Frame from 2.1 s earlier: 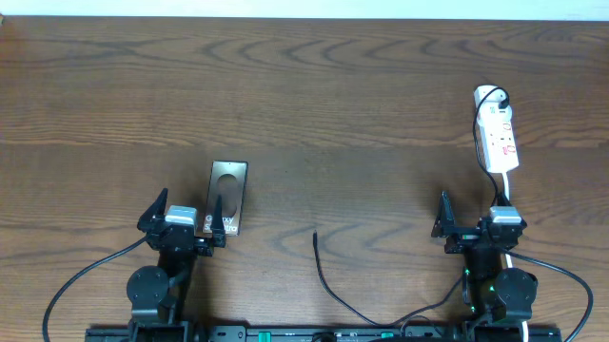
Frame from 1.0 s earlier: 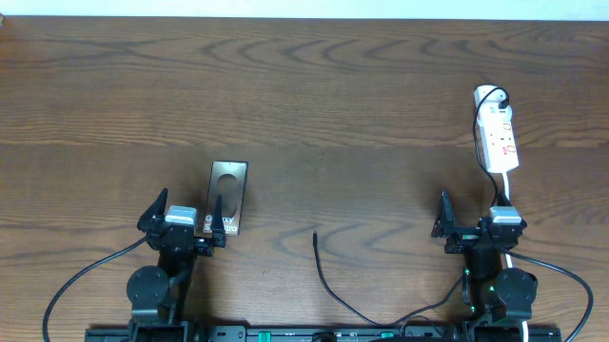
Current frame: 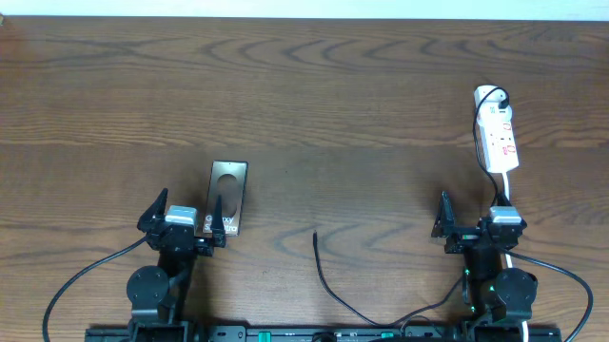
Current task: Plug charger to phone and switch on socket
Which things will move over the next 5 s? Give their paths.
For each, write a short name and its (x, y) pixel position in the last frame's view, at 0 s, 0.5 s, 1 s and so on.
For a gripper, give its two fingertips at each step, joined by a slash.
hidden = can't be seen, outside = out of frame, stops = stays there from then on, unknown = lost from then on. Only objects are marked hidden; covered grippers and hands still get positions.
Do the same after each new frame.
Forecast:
robot's left gripper: (169, 190)/(219, 198) (169, 190)/(219, 198) (169, 190)/(219, 198) (169, 190)/(219, 198) (169, 190)/(219, 198) (169, 190)/(218, 198) (164, 184)/(215, 193) (158, 149)/(211, 159) (168, 136)/(217, 138) (197, 148)/(210, 148) (184, 149)/(229, 149)

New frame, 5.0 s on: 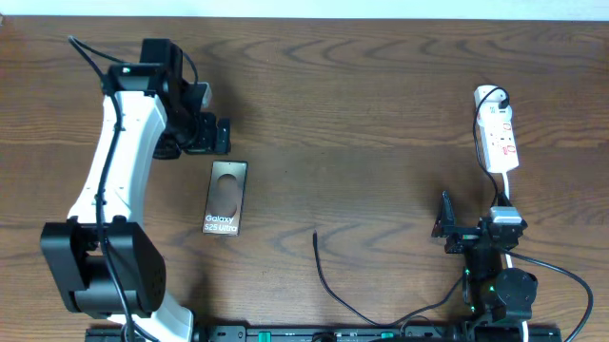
robot's left gripper: (184, 149)/(229, 149) (195, 167)/(238, 170) (197, 184)/(239, 186) (201, 189)/(243, 192) (206, 186)/(248, 189) (206, 194)/(247, 198) stops

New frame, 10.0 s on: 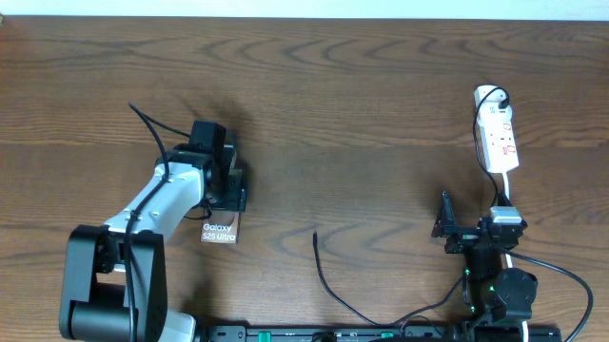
robot's left gripper: (209, 198)/(241, 201) (209, 203)/(241, 206) (208, 203)/(241, 205) (205, 203)/(245, 206) (205, 208)/(245, 210) (207, 208)/(247, 212) (207, 208)/(246, 212) (207, 208)/(246, 213) (204, 214)/(244, 219) stops

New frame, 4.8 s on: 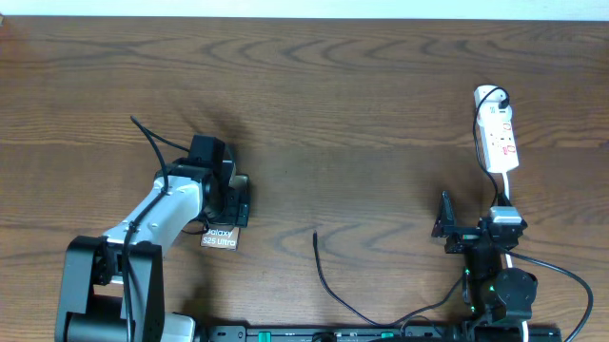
Galaxy smartphone: (225, 212) (225, 212) (224, 211) (222, 210) (222, 209) (222, 208) (224, 201) (227, 192) (235, 192) (229, 196) (228, 201)
robot's left gripper: (204, 214)/(243, 218) (204, 213)/(243, 218) (204, 212)/(243, 217) (205, 211)/(241, 217) (208, 212)/(238, 217) (208, 211)/(238, 217) (211, 205)/(241, 210) (213, 192)/(243, 197) (224, 192)/(254, 197) (214, 195)/(244, 200) (214, 204)/(244, 209)

